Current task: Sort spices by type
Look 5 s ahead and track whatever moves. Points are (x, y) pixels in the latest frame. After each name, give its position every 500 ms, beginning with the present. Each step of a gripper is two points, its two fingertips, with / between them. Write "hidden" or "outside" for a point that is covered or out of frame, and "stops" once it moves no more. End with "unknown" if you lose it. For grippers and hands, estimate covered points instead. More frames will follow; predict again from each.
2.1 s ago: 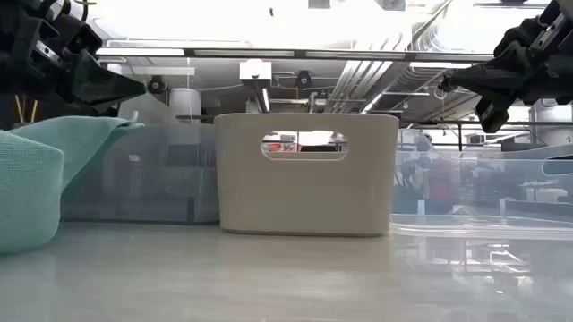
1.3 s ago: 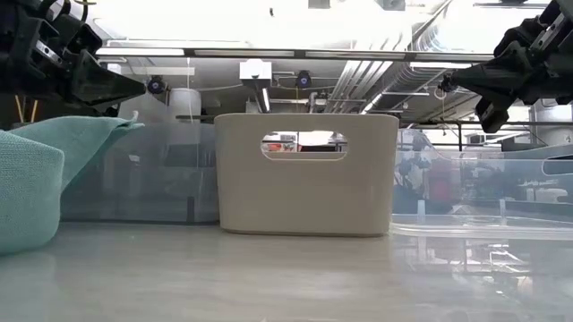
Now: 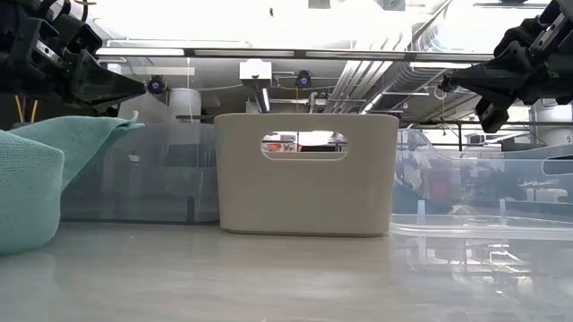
red smoked paprika tin: (440, 182) (440, 182) (440, 182) (440, 182) (440, 182) (440, 182) (437, 173) (423, 125) (481, 65) (494, 132) (503, 171)
robot's right gripper: (451, 81)/(451, 81) (451, 81)/(451, 81) (443, 56)/(443, 56) (423, 76)/(425, 78) (408, 140)/(440, 143) (418, 177)/(452, 171) (424, 188)/(455, 183) (410, 158)/(428, 158) (478, 49)/(486, 74) (481, 128)/(510, 136) (484, 169)/(523, 168)

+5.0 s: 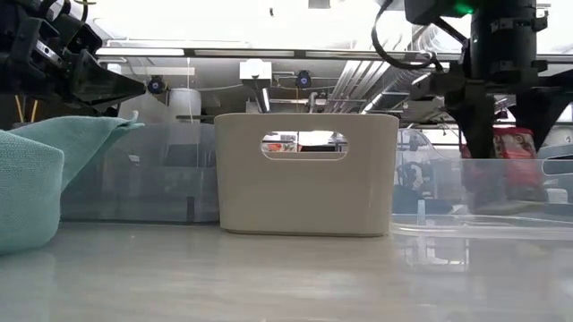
red smoked paprika tin: (503, 171) (513, 177) (515, 178) (515, 178) (515, 178) (515, 178) (515, 178) (515, 178) (515, 178) (515, 178) (536, 177)
red smoked paprika tin: hidden hidden hidden hidden hidden hidden hidden hidden hidden (485, 71) (482, 138)
robot's right gripper: (484, 169)/(523, 168) (482, 171)/(541, 167) (469, 70)/(532, 80) outside outside outside outside outside outside (456, 65)/(497, 76) (453, 132)/(485, 135)

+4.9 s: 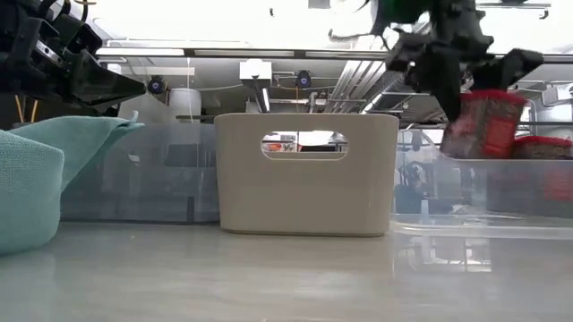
red smoked paprika tin: (534, 177) (544, 178) stops
red smoked paprika tin: (481, 131) (485, 169) (485, 177) stops
robot's right gripper: (458, 123)/(492, 126) (455, 145)/(492, 145) (428, 126)/(468, 131) (329, 65)/(354, 84) (317, 66)/(336, 84) (419, 125)/(444, 120) (427, 149)/(452, 147) (426, 156)/(451, 154) (422, 155)/(447, 152) (426, 156)/(455, 151) (422, 156)/(455, 153)

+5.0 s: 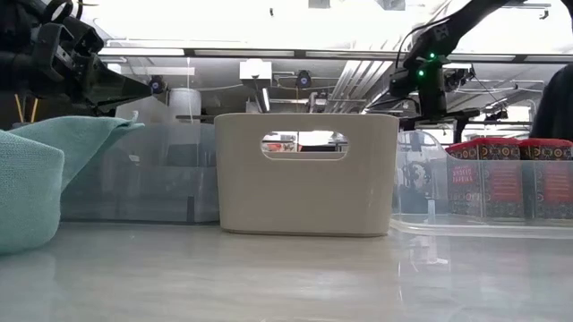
furikake jar with black label: hidden hidden hidden hidden hidden (391, 97) (340, 44) (331, 78) (333, 134) (334, 168) (334, 168)
robot's right gripper: (422, 156)/(455, 153) (428, 162)/(458, 157) (435, 172)/(465, 162) (432, 179)/(463, 171) (430, 177)/(454, 171) (380, 101)/(399, 109) outside/(334, 29) (325, 114)/(336, 130) (327, 127)/(329, 136) (330, 83)/(328, 98) outside

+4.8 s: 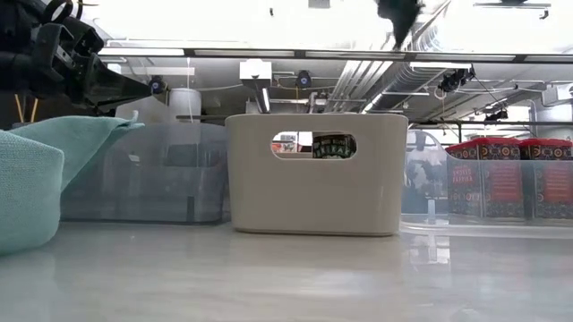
red smoked paprika tin: (485, 177) (485, 177) (485, 177) (485, 177) (485, 177) (485, 177) (485, 177) (488, 177) (493, 178) stops
furikake jar with black label: (334, 168) (334, 168) (334, 168) (334, 168) (334, 168) (334, 168) (335, 168) (338, 168) (343, 168) (346, 168) (347, 168)
furikake jar with gold lid: hidden hidden hidden hidden hidden hidden (346, 34) (350, 94) (359, 129) (358, 150) (341, 149)
beige plastic bin: (316, 174) (316, 174) (316, 174) (316, 174) (316, 174) (316, 174) (316, 174) (323, 174) (340, 174) (350, 174) (350, 174)
clear plastic bin: (494, 188) (494, 188) (494, 188) (494, 188) (494, 188) (494, 188) (494, 188) (498, 188) (507, 188) (512, 189) (512, 189)
robot's right gripper: (427, 3)/(407, 52) outside outside outside outside outside outside/(382, 24) (378, 57)/(392, 88) (399, 76)/(417, 102) (399, 73)/(419, 103) outside/(322, 40)

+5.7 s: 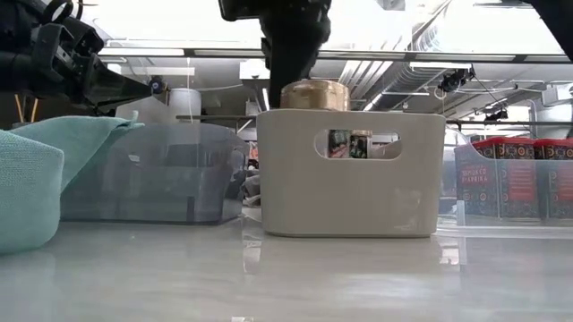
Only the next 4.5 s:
furikake jar with gold lid: (316, 148) (346, 153) (346, 153) (346, 153) (360, 160) stops
robot's left gripper: (151, 92)/(151, 92) (151, 92)/(151, 92) (151, 92)/(151, 92) (151, 92)/(151, 92) (151, 92)/(151, 92) (151, 92)/(151, 92) (151, 92)/(151, 92) (151, 92)/(151, 92) (141, 8)/(141, 8) outside
robot's right gripper: (276, 105)/(276, 105) (319, 121)/(319, 121) (278, 29)/(278, 29) (307, 103)/(307, 103) (311, 121)/(311, 121) (363, 60)/(363, 60) (376, 117)/(376, 117) outside outside outside

